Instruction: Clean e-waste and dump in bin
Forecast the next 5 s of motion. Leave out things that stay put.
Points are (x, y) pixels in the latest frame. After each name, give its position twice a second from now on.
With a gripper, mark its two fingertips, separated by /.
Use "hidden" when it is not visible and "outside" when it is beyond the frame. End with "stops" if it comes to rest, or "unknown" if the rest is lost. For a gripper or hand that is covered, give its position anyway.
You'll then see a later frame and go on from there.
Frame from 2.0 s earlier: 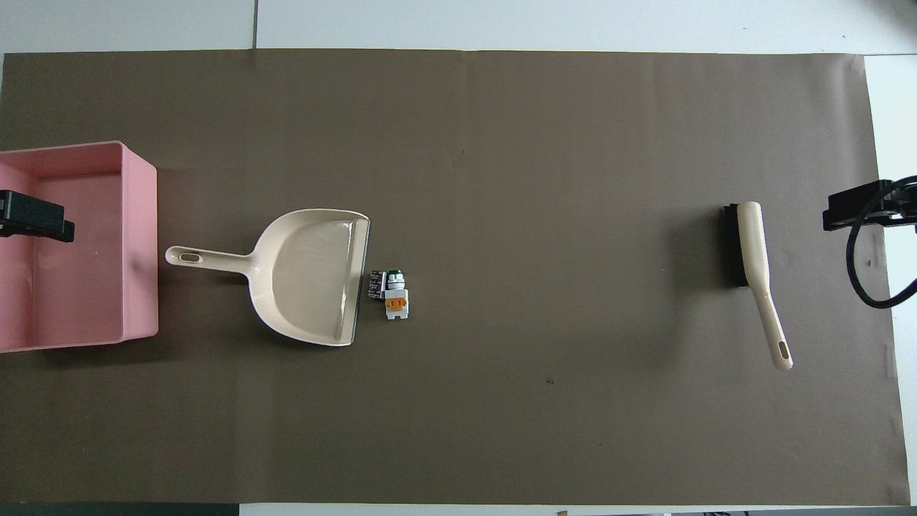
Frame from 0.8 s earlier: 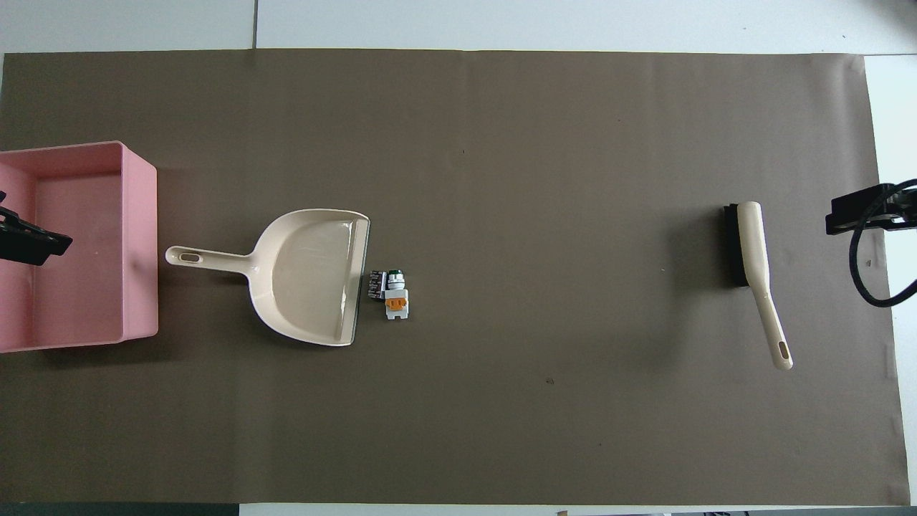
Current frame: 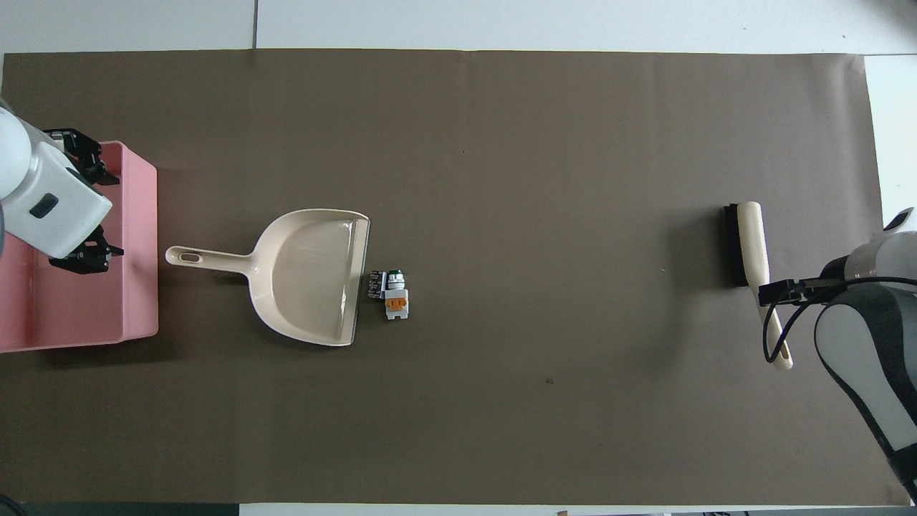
beige hand brush with black bristles: (755, 275) (755, 275) (755, 275) (758, 275) (757, 273) (717, 254) (617, 266) (521, 285) (462, 291) (433, 314) (398, 322)
robot's left gripper: (107, 247)/(102, 182) (178, 259)/(182, 206) (212, 275)/(216, 226) (220, 287)/(224, 241) (227, 271)/(226, 253) (210, 268)/(209, 249) (203, 274)/(204, 255) (210, 277)/(212, 258) (221, 283)/(222, 264) stops
robot's right gripper: (821, 295)/(764, 297) (799, 314)/(746, 315) (792, 315)/(743, 316) (779, 315)/(752, 315) (771, 313)/(756, 313) (745, 291)/(729, 290) (630, 309)/(614, 310) (530, 331)/(514, 332) (470, 332)/(455, 332) (447, 358)/(432, 360) (409, 363)/(395, 365)

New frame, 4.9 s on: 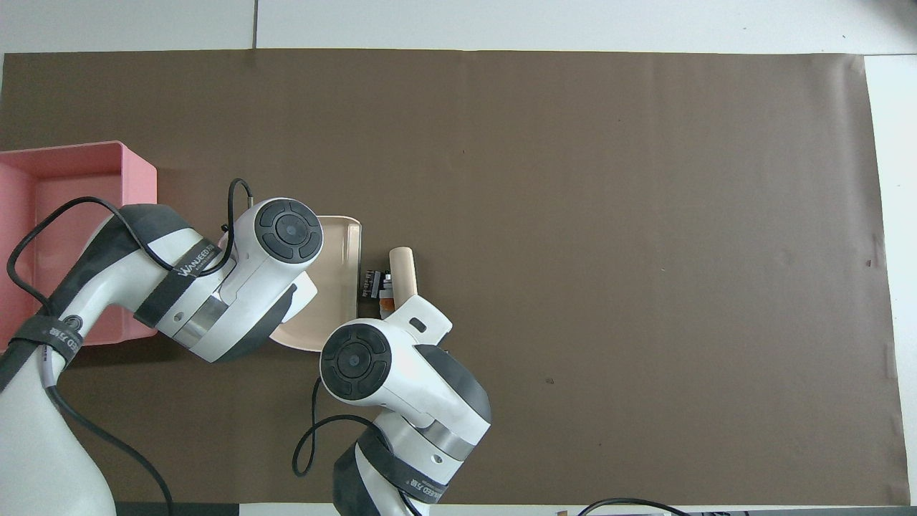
beige dustpan: (295, 282) (294, 283) (297, 281) (294, 275) (244, 252) (135, 221) (18, 212) (4, 216) (8, 226) (11, 241) hidden
beige hand brush with black bristles: (408, 321) (349, 327) (330, 332) (427, 316) (606, 277) (714, 262) (747, 267) (749, 273) (751, 275) stops
grey push-button switch with orange and green parts: (388, 297) (332, 295) (310, 294) (305, 290) (256, 269) (148, 241) (27, 235) hidden (90, 265) (115, 280) (115, 280)
small black relay: (371, 285) hidden hidden (299, 252) (246, 230) (127, 199) (4, 192) hidden (120, 245) hidden hidden
robot's left gripper: (221, 285)/(222, 266) (221, 287)/(222, 268) (224, 283)/(225, 264) (226, 279)/(228, 260) (178, 264)/(178, 245) (54, 231)/(52, 209) outside outside outside outside outside
robot's right gripper: (420, 363)/(405, 364) (346, 370)/(330, 369) (329, 371)/(313, 371) (405, 384)/(385, 383) (624, 327)/(604, 324) (762, 308)/(744, 308) (760, 308)/(745, 307) (763, 313)/(748, 313) stops

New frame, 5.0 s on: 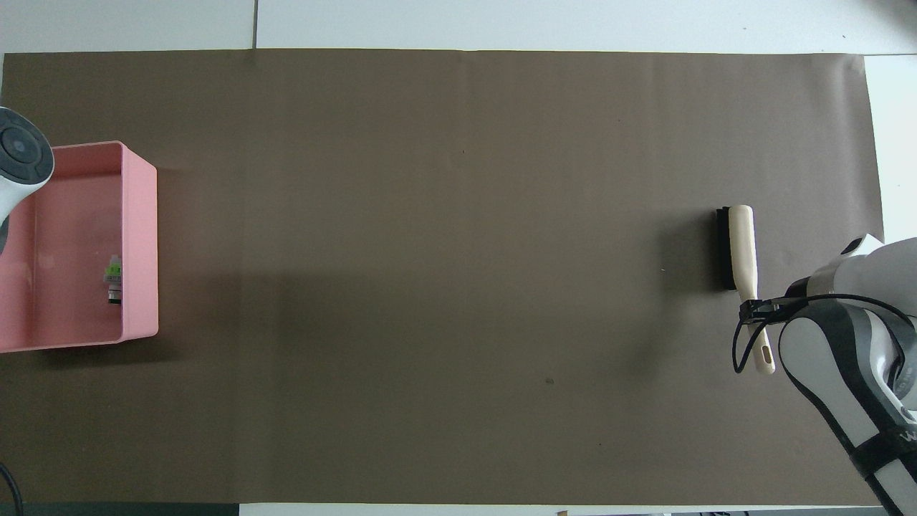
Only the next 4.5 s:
beige dustpan: hidden (9, 222) (126, 234) (235, 258) (298, 272) (306, 274) stops
robot's left gripper: outside outside (10, 236)/(13, 212) (176, 257)/(179, 237) (231, 270)/(233, 252) (237, 280)/(239, 242) (204, 288)/(160, 248) (180, 247)/(117, 243) (67, 207)/outside (35, 215)/outside
robot's right gripper: (768, 316)/(742, 316) (784, 317)/(733, 320) (796, 278)/(739, 281) (846, 215)/(777, 219) outside/(896, 201) outside/(882, 213) outside/(875, 220) outside/(868, 222) stops

